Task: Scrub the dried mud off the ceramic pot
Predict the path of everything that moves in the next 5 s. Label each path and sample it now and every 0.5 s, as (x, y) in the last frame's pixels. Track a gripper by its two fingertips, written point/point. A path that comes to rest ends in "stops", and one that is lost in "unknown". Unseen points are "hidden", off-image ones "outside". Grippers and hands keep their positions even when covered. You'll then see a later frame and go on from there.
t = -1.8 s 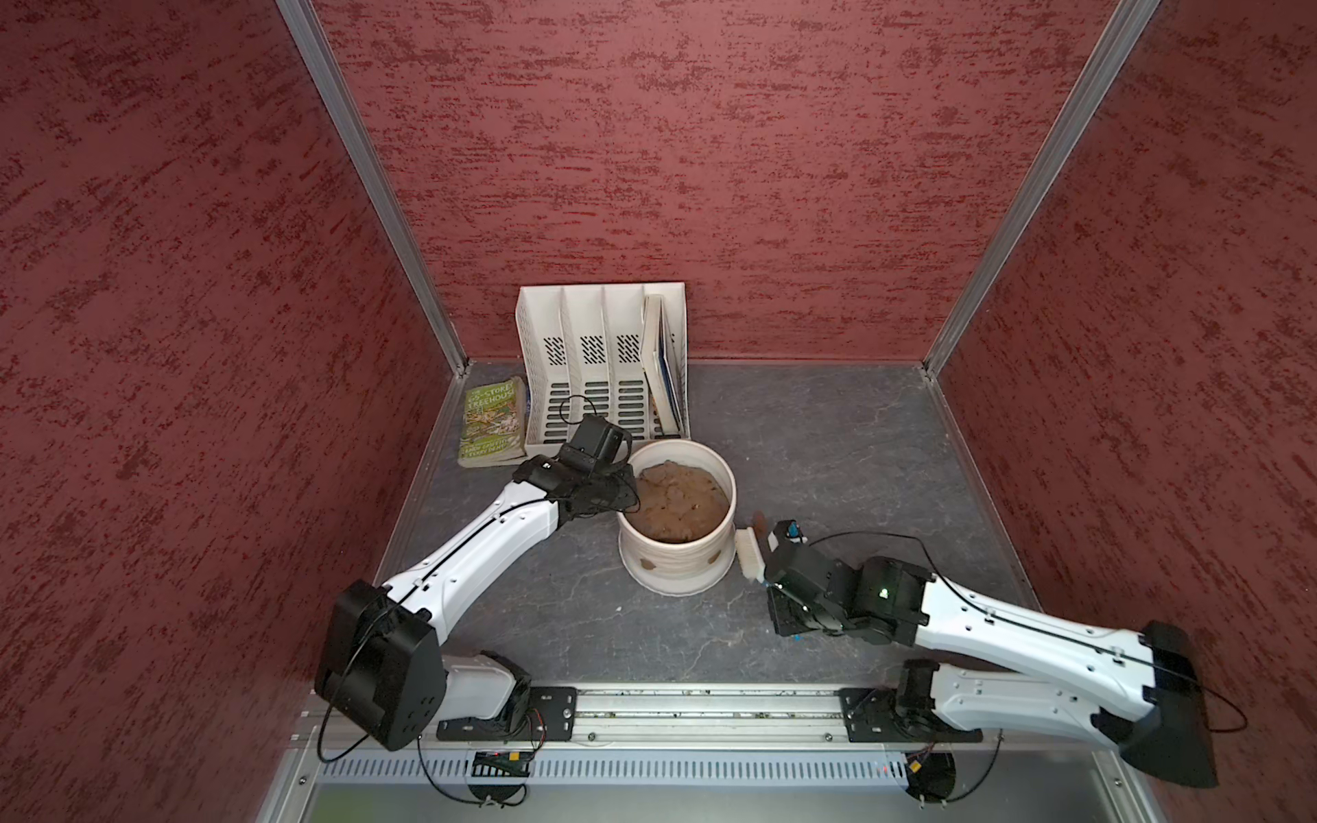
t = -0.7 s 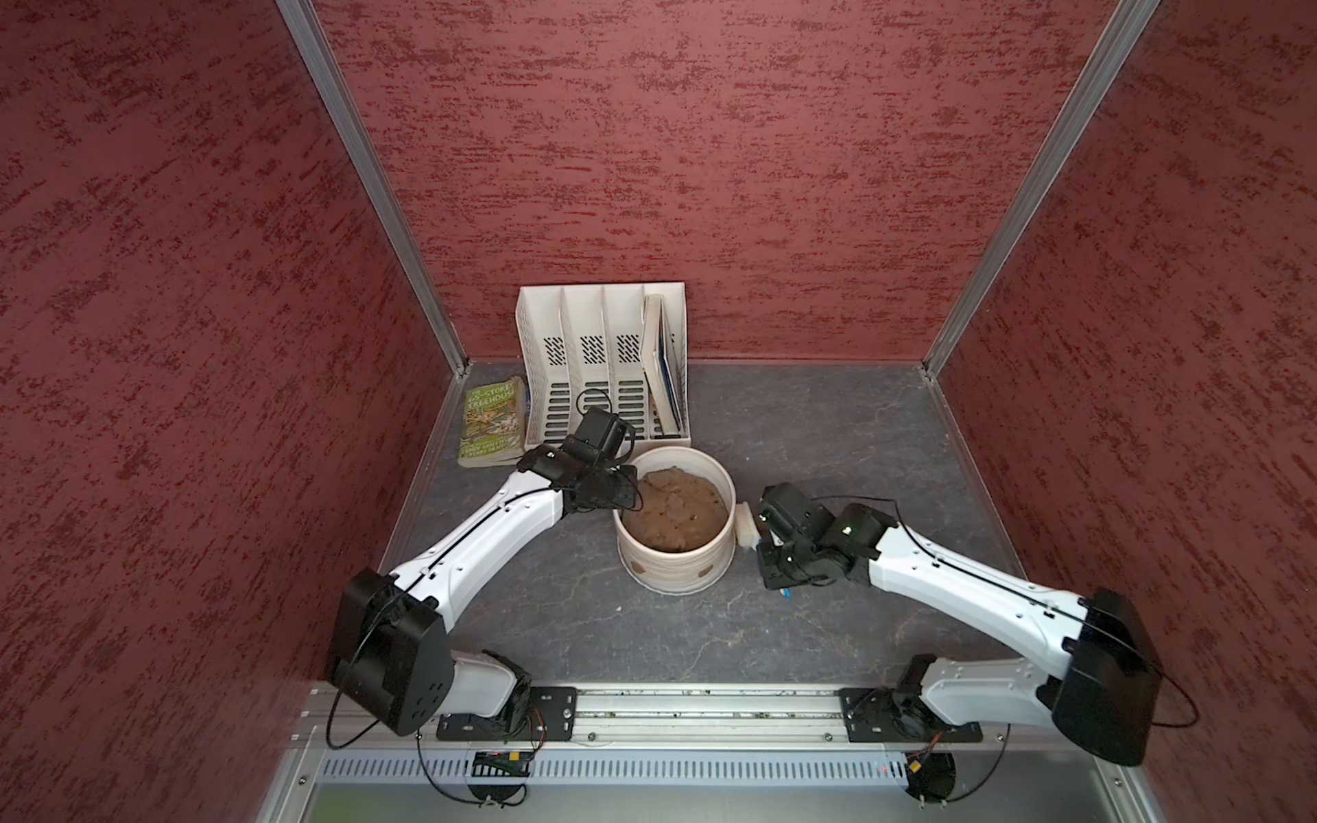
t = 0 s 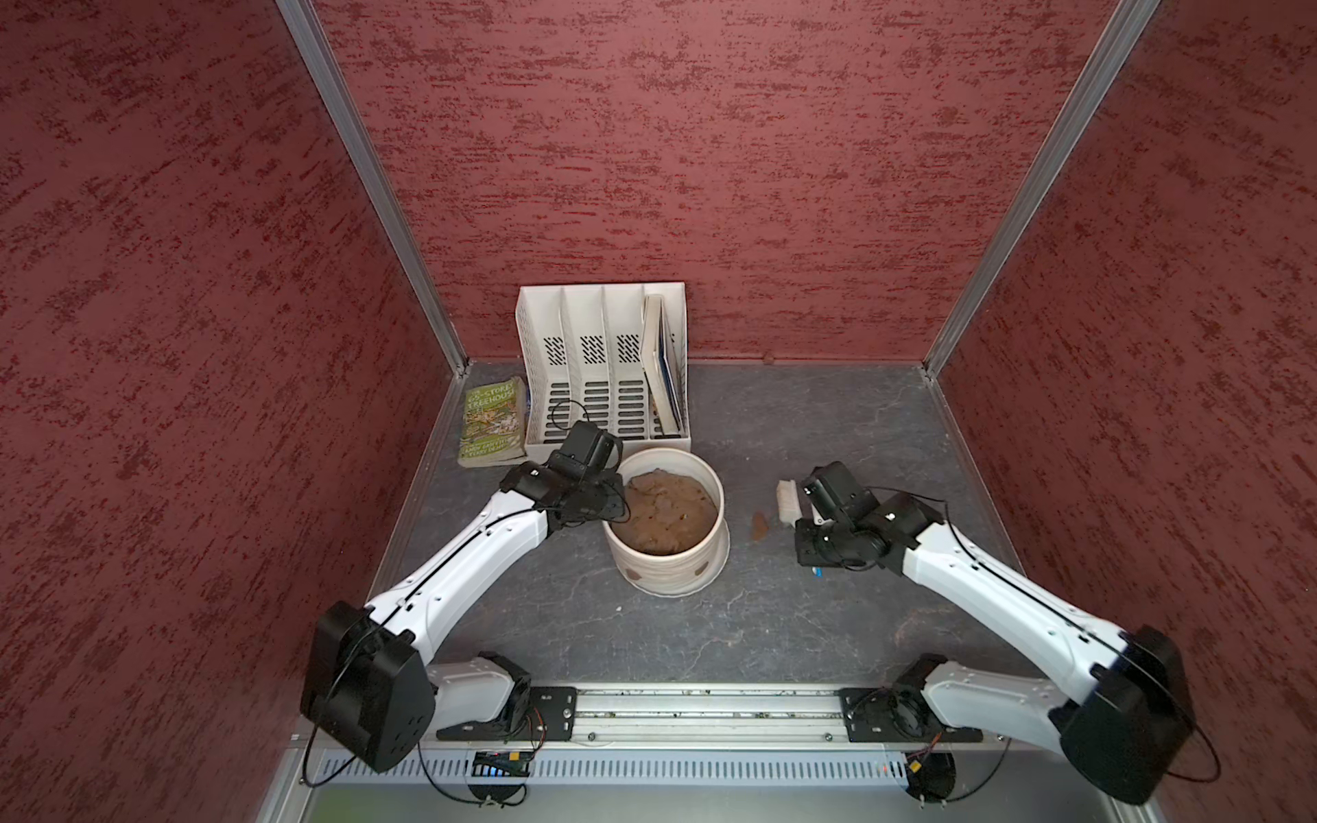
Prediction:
scrub brush with blue handle: (800, 529) (833, 539) (817, 551) (808, 552) (807, 553) (808, 556) (795, 569) (786, 573) (774, 578) (768, 582) (772, 551)
robot's left gripper: (605, 500)/(614, 499) (596, 504)/(625, 495) (617, 465)/(649, 460) (639, 452)/(670, 459) (642, 469)/(648, 471) (614, 488)/(620, 488) (611, 492)/(632, 488) (615, 489)/(625, 488) (617, 489)/(625, 489) stops
robot's right gripper: (801, 547)/(807, 547) (831, 559)/(837, 560) (816, 576)/(822, 577) (806, 576)/(812, 577) (806, 578)/(812, 578) (806, 581)/(812, 582) (799, 600)/(805, 599) (786, 598)/(792, 598) (779, 606)/(785, 604) (767, 606)/(773, 604) (769, 570)/(775, 570)

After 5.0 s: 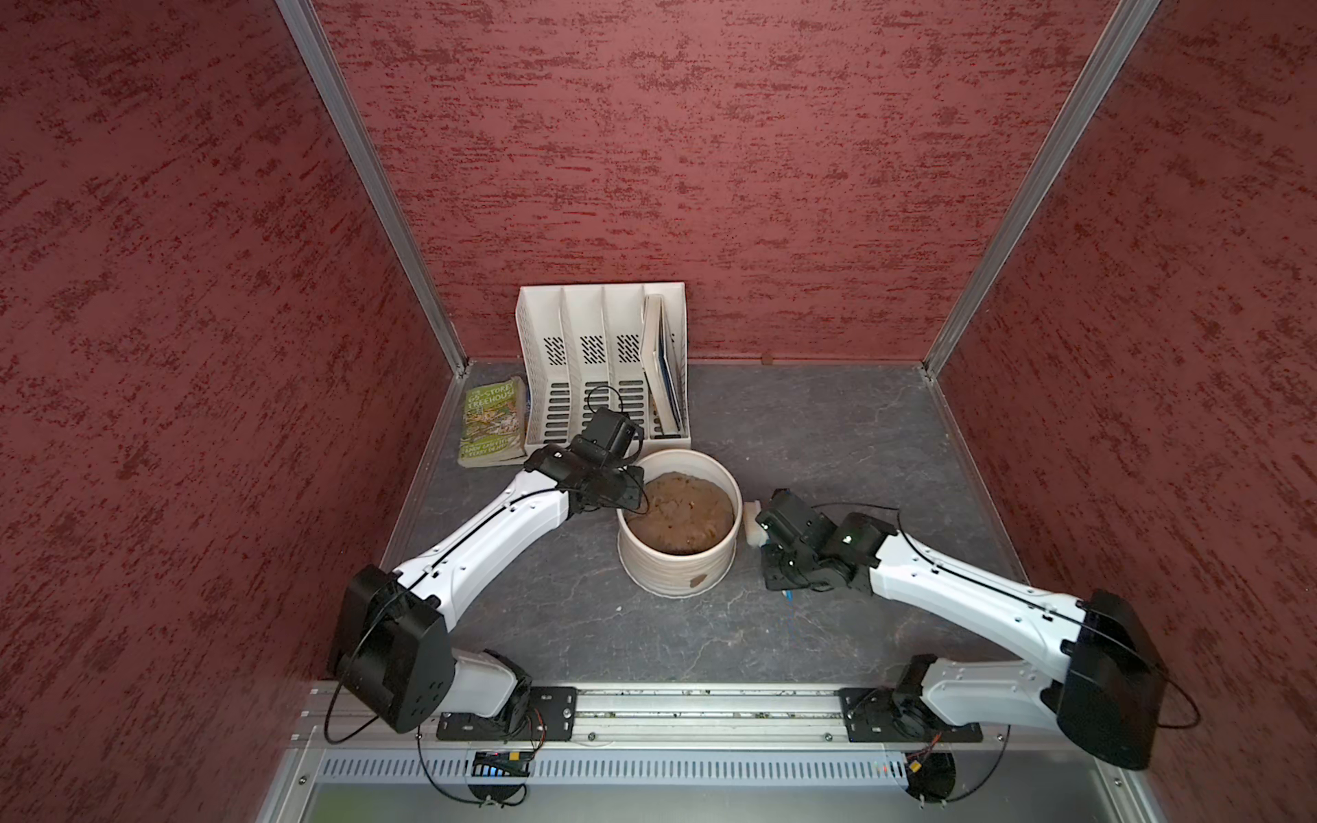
scrub brush with blue handle: (772, 551) (780, 537) (789, 551) (793, 563) (789, 572) (784, 579) (777, 583) (771, 591) stops
robot's left gripper: (626, 490)/(633, 490) (616, 495)/(624, 496) (602, 506)/(622, 504) (621, 479)/(644, 476) (628, 488)/(636, 488) (623, 496)/(630, 496) (611, 501)/(633, 496) (614, 484)/(634, 479) (620, 488)/(631, 486) stops
robot's right gripper: (769, 570)/(775, 570) (781, 559)/(787, 559) (799, 583)/(804, 582) (789, 592)/(794, 592) (785, 597)/(791, 597) (800, 608)/(806, 607) (783, 615)/(789, 613) (774, 626)/(781, 624) stops

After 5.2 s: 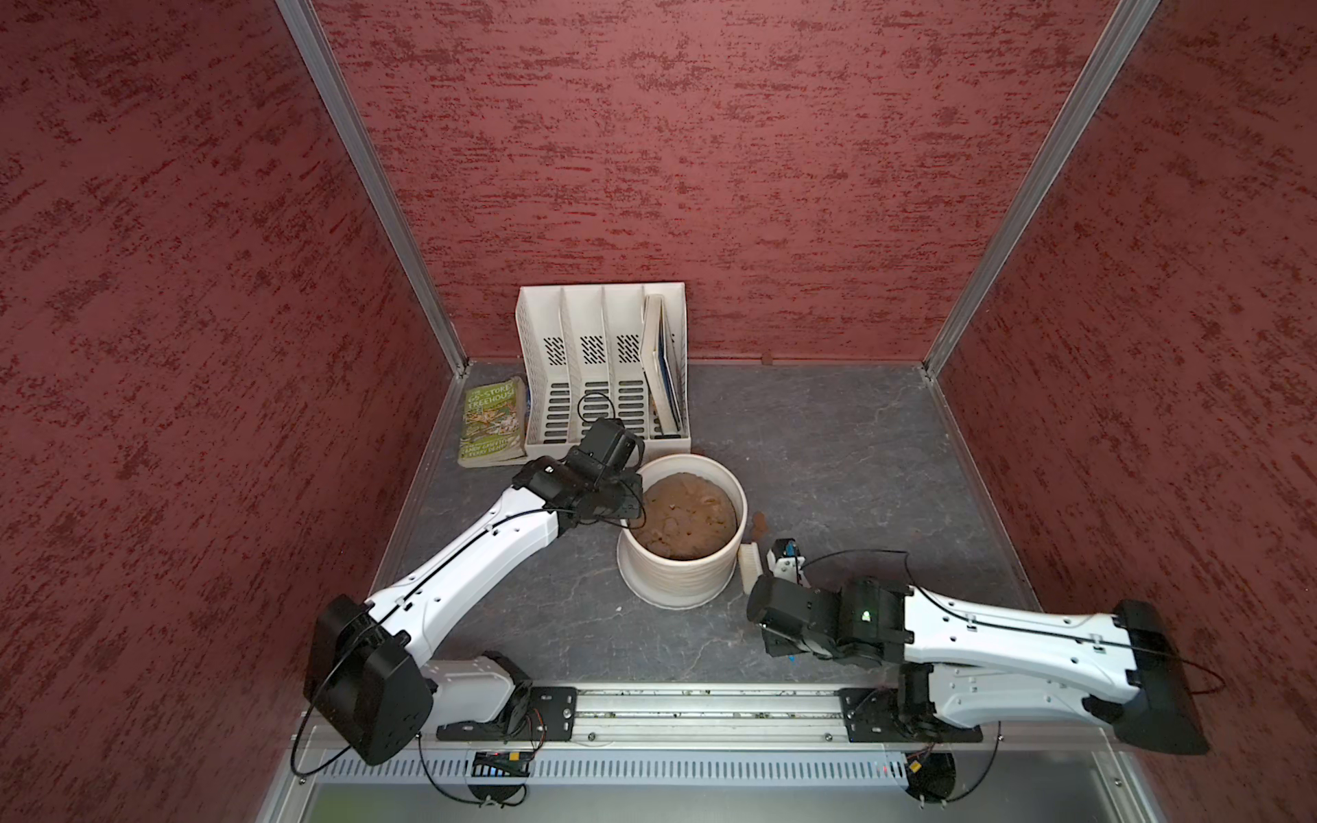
white ceramic pot with soil: (681, 531) (681, 531) (681, 533) (666, 548) stops
scrub brush with blue handle: (768, 599) (766, 580) (766, 570) (803, 575) (813, 572) (819, 595) stops
robot's left gripper: (625, 497)/(631, 497) (625, 498)/(631, 498) (623, 500)/(629, 500) (603, 521)/(609, 521) (600, 499)/(623, 500) (592, 498)/(616, 496) (551, 478)/(606, 470) (487, 447)/(545, 431) (483, 486)/(532, 471) (508, 468)/(556, 462) (507, 460)/(556, 453)
robot's right gripper: (769, 623)/(775, 622) (767, 603)/(773, 603) (768, 593)/(774, 593) (809, 600)/(816, 600) (816, 600)/(823, 599) (811, 603)/(832, 599) (805, 546)/(859, 548) (849, 506)/(908, 518) (918, 498)/(971, 527) (851, 465)/(900, 474) (848, 459)/(897, 465)

